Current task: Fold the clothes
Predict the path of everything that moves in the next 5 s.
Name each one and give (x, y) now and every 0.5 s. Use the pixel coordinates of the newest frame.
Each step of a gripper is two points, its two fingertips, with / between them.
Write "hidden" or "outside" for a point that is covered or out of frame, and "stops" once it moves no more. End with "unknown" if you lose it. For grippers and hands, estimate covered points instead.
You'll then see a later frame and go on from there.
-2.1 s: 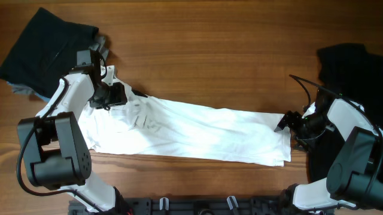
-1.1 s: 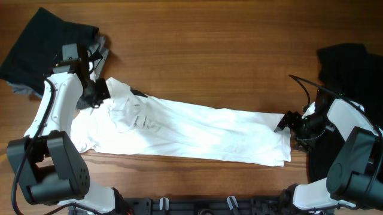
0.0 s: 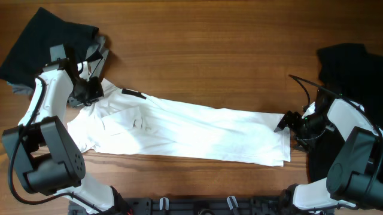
robot's left gripper: (97, 99)/(97, 99) (91, 109)/(95, 108) (117, 90)/(126, 90) (113, 93)/(113, 93) (97, 91)/(100, 90) (113, 90)/(123, 92) (111, 94)/(111, 94) (86, 92)/(86, 92) (80, 105)/(80, 105) (94, 90)/(94, 89) (77, 106)/(77, 106)

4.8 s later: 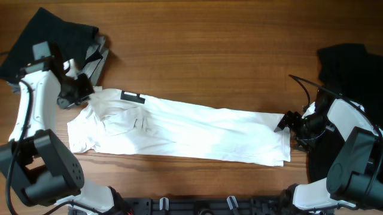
white T-shirt with black lettering: (167, 129) (167, 129) (167, 129) (166, 128) (166, 128) (164, 128) (162, 127) (161, 127) (160, 127) (170, 126) (199, 119)
robot's left gripper: (88, 99)/(88, 99) (82, 102)/(91, 95) (89, 90)/(103, 89) (86, 92)/(99, 93) (89, 88)/(89, 88) (72, 89)/(72, 89) (53, 78)/(62, 74) (76, 82)/(88, 77) stops
robot's right gripper: (275, 131)/(293, 147) (275, 131)/(293, 147) (275, 131)/(293, 147) (275, 131)/(292, 146) (275, 131)/(292, 146) (275, 131)/(292, 146) (275, 131)/(292, 146) (273, 129)/(292, 145) (256, 126)/(264, 138) (265, 130)/(266, 131) (319, 89)/(320, 90)

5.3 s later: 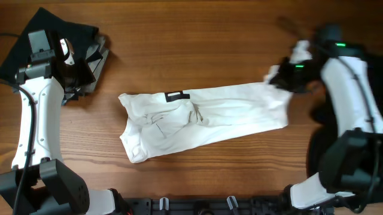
white T-shirt with black lettering: (197, 118) (186, 121) (184, 121) (184, 121) (184, 121) (184, 121) (187, 121) (191, 122) (181, 119) (173, 117) (172, 116)
robot's left gripper: (77, 81)/(90, 75) (75, 82)/(92, 75) (93, 96)/(105, 91) (109, 120)/(125, 111) (113, 121)/(124, 115) (116, 120)/(133, 111) (132, 120)/(148, 114) (156, 139)/(157, 139) (136, 96)/(136, 96) (175, 118)/(182, 119) (176, 109)/(176, 109)
robot's right gripper: (267, 83)/(268, 83) (187, 105)/(200, 107) (209, 102)/(211, 102) (177, 128)/(177, 128) (204, 107)/(204, 107) (203, 102)/(205, 102) (229, 114)/(230, 115) (229, 114)/(230, 114) (229, 113)/(230, 114) (237, 112)/(238, 112) (235, 109)/(238, 110)

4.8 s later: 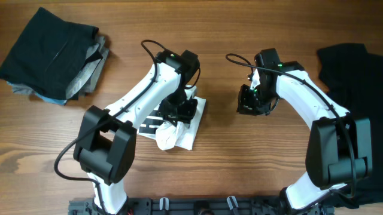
robot's left gripper: (179, 125)/(189, 127) (143, 88)/(144, 88) (174, 99)/(174, 99) (187, 117)/(187, 117) (119, 89)/(121, 88) (112, 90)/(117, 87) (111, 89)/(119, 85) (110, 89)/(119, 85) (114, 97)/(122, 94) (137, 111)/(153, 107) (163, 111)/(174, 111)
robot's right gripper: (238, 111)/(240, 112) (225, 105)/(229, 106) (230, 93)/(235, 94) (227, 89)/(233, 90) (167, 127)/(174, 124) (213, 136)/(216, 137) (178, 138)/(188, 135) (216, 126)/(220, 126) (195, 116)/(205, 115) (189, 137)/(192, 137) (188, 136)/(191, 137)

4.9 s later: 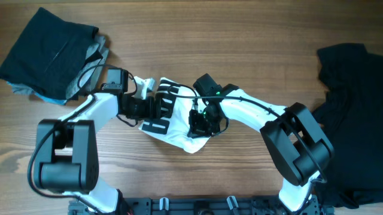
white T-shirt with black lettering: (177, 115) (184, 120) (113, 27) (57, 51) stops
robot's left gripper: (159, 112)/(172, 111) (173, 117)/(174, 117) (100, 28)/(101, 28) (12, 65)/(28, 47) outside/(15, 33) (82, 96)/(123, 103) (82, 98)/(123, 106) (82, 98)/(123, 106) (82, 98)/(123, 106) (82, 98)/(123, 106) (79, 95)/(121, 103)
robot's right gripper: (188, 136)/(191, 136) (198, 139)/(201, 140) (218, 111)/(223, 113) (221, 117)/(225, 119) (228, 91)/(236, 92) (260, 87)/(298, 80) (256, 95)/(293, 88) (267, 93)/(307, 81) (252, 117)/(283, 106) (250, 119)/(280, 109) (250, 119)/(280, 109)

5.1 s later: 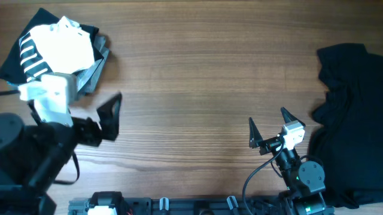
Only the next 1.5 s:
robot's left gripper: (72, 86)/(116, 93) (95, 104)/(131, 112) (108, 113)/(139, 119) (109, 112)/(139, 119)

